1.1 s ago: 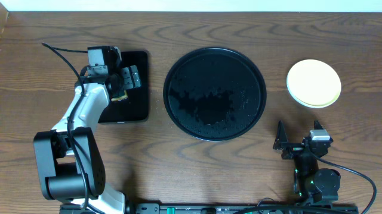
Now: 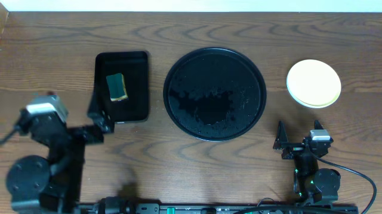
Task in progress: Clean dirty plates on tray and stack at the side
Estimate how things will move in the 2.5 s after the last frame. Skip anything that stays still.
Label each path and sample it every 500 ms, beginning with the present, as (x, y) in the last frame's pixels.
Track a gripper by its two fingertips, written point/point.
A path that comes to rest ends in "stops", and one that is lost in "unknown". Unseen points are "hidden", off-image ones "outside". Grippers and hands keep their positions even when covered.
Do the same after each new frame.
robot's left gripper: (59, 91)/(102, 88) (88, 125)/(123, 123) (98, 113)/(131, 114) (106, 122)/(135, 121) stops

